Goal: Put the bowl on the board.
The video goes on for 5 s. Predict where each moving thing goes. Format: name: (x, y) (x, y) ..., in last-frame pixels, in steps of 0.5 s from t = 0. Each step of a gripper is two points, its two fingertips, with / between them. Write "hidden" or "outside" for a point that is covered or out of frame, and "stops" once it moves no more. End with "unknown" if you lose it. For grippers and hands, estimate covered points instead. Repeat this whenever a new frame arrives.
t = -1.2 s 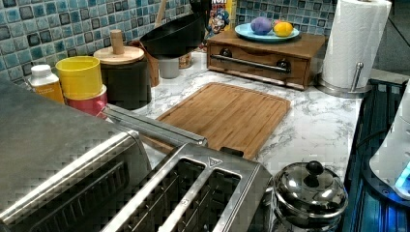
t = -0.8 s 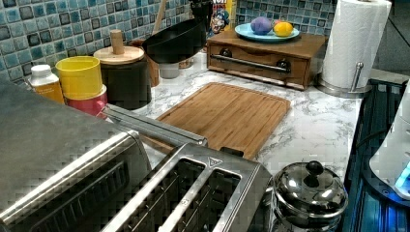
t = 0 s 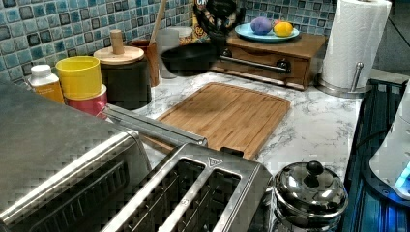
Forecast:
black bowl: (190, 59) (224, 76) (237, 85) (237, 87) stops
black robot gripper: (214, 54)/(218, 56) (247, 72)/(250, 75) (259, 82)/(263, 85) (255, 85)/(266, 92) (251, 87)/(269, 99) (250, 84)/(268, 96) (249, 79)/(266, 90) stops

